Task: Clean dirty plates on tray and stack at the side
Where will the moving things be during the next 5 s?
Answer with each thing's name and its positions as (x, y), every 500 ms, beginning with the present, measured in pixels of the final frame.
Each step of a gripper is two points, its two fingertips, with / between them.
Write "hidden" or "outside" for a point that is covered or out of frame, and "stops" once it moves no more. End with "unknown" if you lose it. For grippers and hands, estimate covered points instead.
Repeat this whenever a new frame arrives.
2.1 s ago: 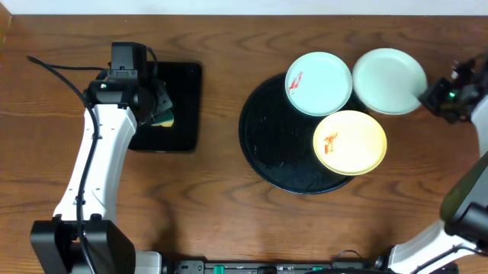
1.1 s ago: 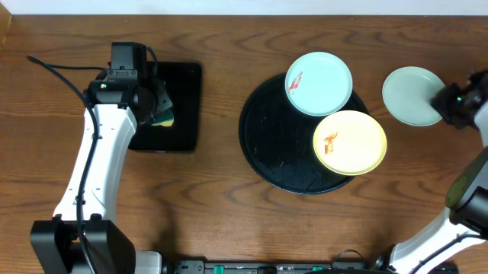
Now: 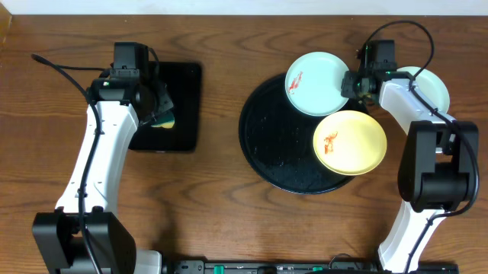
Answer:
light blue plate: (319, 84) (308, 85) (283, 112) (281, 118) (279, 123) (279, 126) stops
green and yellow sponge: (161, 112) (161, 112) (187, 105) (241, 112) (265, 118) (269, 124) (271, 121) (272, 112) (270, 112) (267, 117) (267, 106)
robot's left gripper: (160, 95)/(164, 94) (160, 95)/(164, 94) (191, 94)/(195, 93) (253, 100)/(256, 100) (290, 114)/(293, 114) (281, 117)/(285, 116) (259, 116)/(262, 116) (266, 88)/(269, 88) (285, 112)/(288, 112) (263, 115)/(266, 115) (258, 93)/(261, 93)
robot's right gripper: (345, 86)/(357, 88) (339, 87)/(339, 87) (315, 108)/(315, 108) (310, 115)/(310, 115) (308, 122)/(308, 122) (310, 127)/(310, 127) stops

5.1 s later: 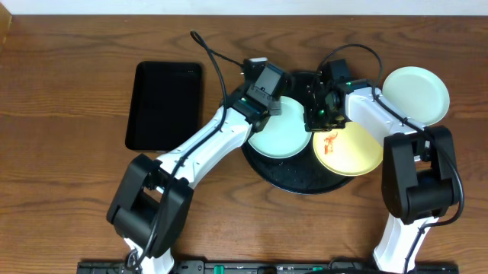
green and yellow sponge: (268, 103) (274, 115) (274, 121) (263, 109) (258, 97) (271, 119) (279, 132) (280, 134) (279, 135) (266, 123) (253, 106)
robot's left gripper: (269, 89)/(273, 88) (290, 114)/(293, 114) (272, 110)/(275, 110) (256, 104)/(260, 104) (271, 99)/(275, 100) (284, 117)/(294, 117) (274, 114)/(293, 114) (284, 126)/(294, 127) (288, 127)/(290, 127) (262, 122)/(264, 122) (248, 105)/(250, 105)

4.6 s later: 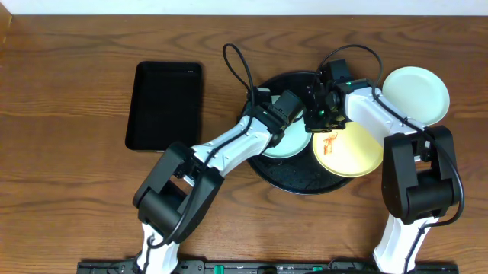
light blue plate: (280, 127) (279, 128) (279, 128) (280, 128) (278, 126) (279, 129) (280, 129) (282, 125) (291, 108) (300, 92) (297, 87)
green and yellow sponge: (263, 119) (251, 102) (281, 123) (275, 125) (263, 116) (260, 105) (263, 116) (257, 125) (212, 120) (166, 115) (161, 112)
robot's left gripper: (258, 120)/(260, 120) (250, 102)/(251, 102) (288, 114)/(290, 114) (281, 120)/(283, 120) (256, 109)/(258, 109) (264, 96)/(266, 96) (278, 121)/(280, 121) (261, 115)/(263, 115) (225, 78)/(227, 77) (159, 95)/(161, 94) (159, 99)/(160, 98)
robot's right gripper: (311, 129)/(311, 129) (311, 130)/(311, 130) (311, 130)/(311, 130) (311, 130)/(311, 130) (310, 130)/(310, 130) (311, 130)/(311, 130) (311, 130)/(311, 130) (311, 131)/(311, 131) (315, 125)/(315, 125) (334, 78)/(334, 78) (318, 68)/(318, 68)

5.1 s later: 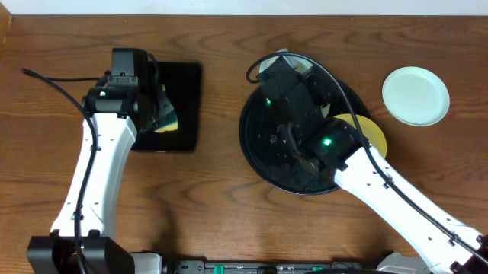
light blue plate: (294, 86) (307, 105) (292, 122) (287, 123) (285, 123) (284, 122) (281, 126) (280, 128) (278, 128) stops
yellow plate: (350, 145) (349, 146) (349, 132) (345, 109) (346, 105) (349, 106) (352, 106) stops
green and yellow sponge: (163, 110) (191, 106) (232, 107) (259, 110) (265, 110) (267, 108) (268, 115) (267, 123) (264, 118) (260, 108) (267, 111)
robot's left gripper: (162, 99)/(164, 98) (194, 97)/(196, 96) (254, 97)/(256, 97) (273, 105)/(274, 105) (272, 105)/(274, 104) (273, 104)/(274, 103) (278, 113)/(280, 112) (275, 121)/(277, 120) (260, 116)/(262, 116) (253, 92)/(255, 92) (278, 109)/(280, 109)
robot's right gripper: (316, 69)/(316, 69) (337, 96)/(337, 96) (318, 121)/(318, 121) (316, 119)/(316, 119) (315, 119)/(315, 119) (315, 115)/(315, 115) (312, 122)/(312, 122) (310, 126)/(310, 126) stops

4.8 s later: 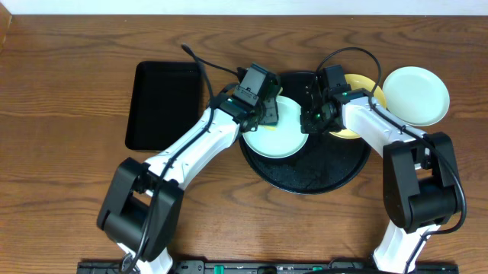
yellow plate: (352, 106) (353, 108) (354, 111) (353, 109) (353, 108) (353, 108) (353, 108) (352, 107) (342, 96) (342, 96) (346, 100)
green and yellow sponge: (269, 110) (263, 112) (258, 111) (263, 101) (263, 106) (261, 110) (258, 107) (264, 107) (268, 128) (269, 143) (256, 120)
robot's left gripper: (275, 101)/(277, 101) (272, 112)/(273, 112) (259, 101)/(261, 101) (265, 84)/(267, 84) (264, 107)/(266, 107) (269, 111)/(271, 111) (263, 109)/(265, 109) (270, 107)/(271, 107) (264, 121)/(266, 122) (276, 136)/(278, 136) (267, 131)/(269, 131)

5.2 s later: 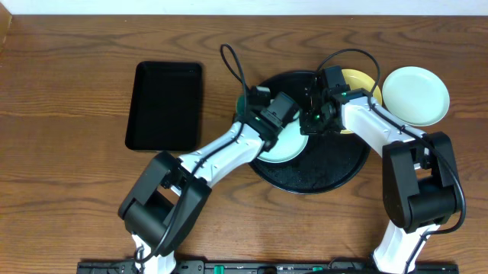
light blue plate: (275, 132) (275, 132) (275, 132) (275, 134) (275, 136) (275, 132) (275, 123) (277, 109) (286, 94) (296, 79) (302, 70)
yellow plate: (348, 101) (348, 101) (348, 101) (342, 96) (339, 93) (345, 100) (349, 106) (345, 103) stops
green and yellow sponge: (251, 111) (261, 113) (264, 121) (262, 129) (273, 137) (261, 122) (226, 103) (185, 105) (173, 108) (168, 112) (165, 114)
robot's left gripper: (257, 117)/(259, 117) (257, 93)/(259, 93) (273, 114)/(275, 114) (262, 125)/(264, 125) (281, 136)/(283, 136) (281, 137)/(282, 137) (227, 88)/(229, 88) (182, 85)/(184, 84) (160, 96)/(162, 95) stops
robot's right gripper: (306, 129)/(306, 129) (305, 129)/(305, 129) (305, 129)/(305, 129) (304, 128)/(304, 128) (303, 127)/(303, 127) (304, 128)/(304, 128) (303, 128)/(303, 128) (307, 107)/(307, 107) (330, 71)/(330, 71) (314, 48)/(314, 48) (327, 45)/(327, 45)

